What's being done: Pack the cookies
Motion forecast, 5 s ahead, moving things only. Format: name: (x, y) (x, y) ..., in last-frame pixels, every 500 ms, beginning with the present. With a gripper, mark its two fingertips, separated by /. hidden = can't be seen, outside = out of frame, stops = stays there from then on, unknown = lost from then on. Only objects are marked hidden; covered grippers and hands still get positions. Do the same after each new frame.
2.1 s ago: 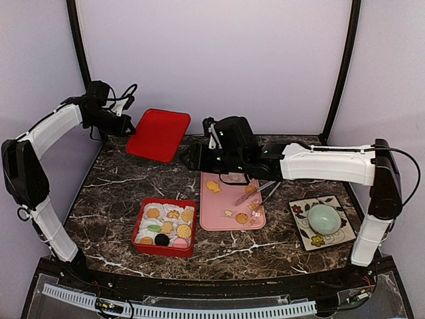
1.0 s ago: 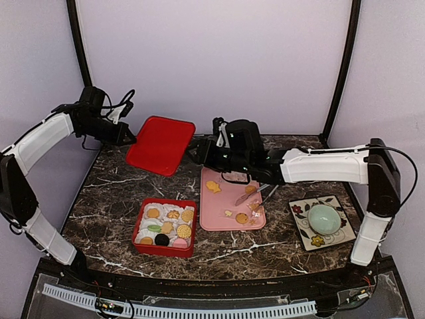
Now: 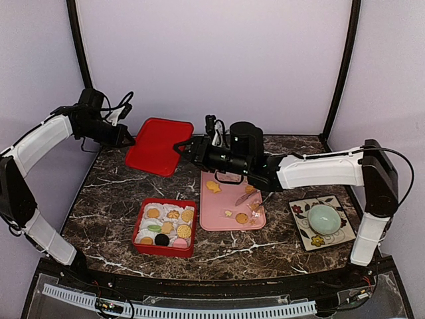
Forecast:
red square lid: (159, 146) (157, 146) (161, 147) (161, 147) (173, 149) (161, 178) (169, 203) (166, 219) (162, 229) (163, 230) (165, 231)
robot's left gripper: (134, 143)/(135, 143) (130, 142)/(131, 142) (134, 142)/(135, 142) (136, 144)/(136, 144) (130, 145)/(139, 146) (112, 149)/(125, 150) (114, 164)/(126, 164) (122, 187)/(133, 189) (126, 189)/(137, 194) (127, 193)/(137, 200) (126, 193)/(136, 202)
robot's right gripper: (174, 148)/(182, 154) (173, 149)/(180, 155) (180, 155)/(189, 162) (174, 146)/(176, 148) (185, 152)/(187, 153) (169, 175)/(172, 173) (171, 213)/(171, 211) (167, 225)/(167, 222) (166, 241)/(166, 233) (171, 252)/(171, 231) (181, 261)/(181, 236)

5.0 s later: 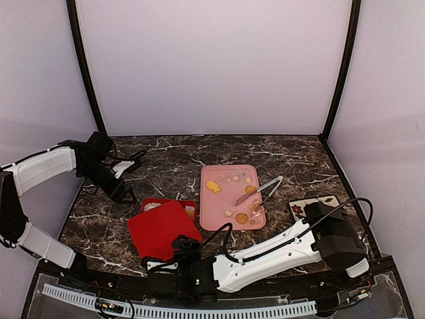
red square lid: (165, 231) (165, 232) (165, 233) (169, 235) (185, 257) (193, 257) stops
robot's left gripper: (126, 193)/(136, 202) (123, 198)/(131, 211) (117, 210)/(123, 227) (124, 215)/(130, 232) (124, 214)/(130, 231) (125, 200)/(132, 217) (151, 203)/(153, 223) (162, 219)/(164, 240) (159, 222)/(161, 243) (162, 219)/(165, 240) (164, 218)/(167, 239)
robot's right gripper: (181, 261)/(181, 236) (184, 265)/(193, 234) (185, 228)/(208, 206) (179, 225)/(200, 213) (181, 231)/(200, 222) (187, 231)/(203, 224) (187, 229)/(203, 224) (186, 228)/(203, 224) (186, 226)/(202, 223) (191, 225)/(208, 222) (210, 239)/(227, 235)

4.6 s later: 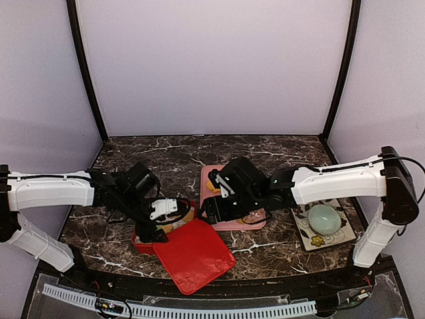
red square lid: (194, 255) (194, 254) (186, 251) (177, 243) (170, 238) (166, 227) (165, 224) stops
robot's left gripper: (163, 219)/(166, 240) (164, 218)/(167, 239) (160, 211)/(164, 233) (152, 199)/(158, 221) (138, 194)/(146, 218) (135, 202)/(142, 226) (135, 204)/(142, 227) (134, 199)/(142, 223) (131, 197)/(139, 221) (130, 206)/(137, 230) (130, 215)/(133, 242)
robot's right gripper: (199, 217)/(217, 214) (210, 247)/(226, 244) (206, 249)/(214, 249) (197, 245)/(203, 246) (196, 242)/(200, 242) (190, 229)/(194, 230) (188, 229)/(196, 231) (190, 230)/(203, 231) (181, 235)/(194, 233) (183, 237)/(195, 235) (180, 234)/(192, 232)

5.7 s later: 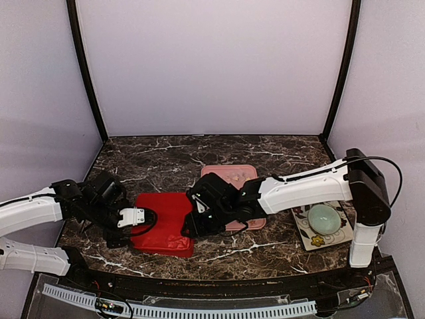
robot's left gripper: (131, 215)/(132, 244) (130, 204)/(133, 234) (128, 217)/(130, 247) (130, 213)/(133, 242) (128, 213)/(131, 243) (135, 204)/(142, 226) (136, 196)/(145, 218) (132, 198)/(141, 221) (137, 189)/(147, 211) (135, 184)/(146, 202) (135, 184)/(146, 202)
robot's right gripper: (182, 233)/(195, 232) (186, 231)/(198, 230) (188, 229)/(199, 228) (192, 229)/(203, 229) (185, 220)/(195, 220) (183, 219)/(193, 219) (181, 217)/(191, 217) (180, 217)/(190, 217) (187, 212)/(196, 212) (191, 210)/(203, 211) (188, 215)/(200, 219)

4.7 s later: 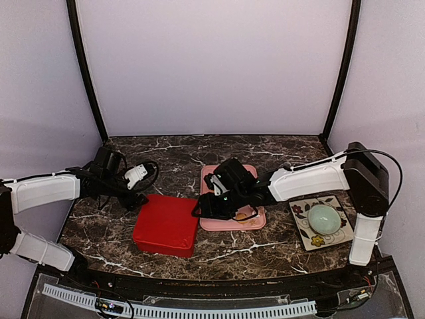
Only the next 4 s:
robot's left gripper: (135, 184)/(146, 202) (134, 185)/(145, 204) (134, 185)/(145, 204) (127, 199)/(136, 222) (134, 204)/(141, 227) (126, 186)/(137, 209) (106, 171)/(125, 179) (102, 171)/(123, 176) (102, 166)/(123, 169)
robot's right gripper: (193, 214)/(206, 216) (186, 214)/(197, 218) (189, 211)/(199, 214) (189, 215)/(200, 216) (192, 213)/(203, 215) (227, 152)/(248, 155) (315, 165)/(339, 174) (329, 160)/(353, 169) (333, 163)/(356, 171)

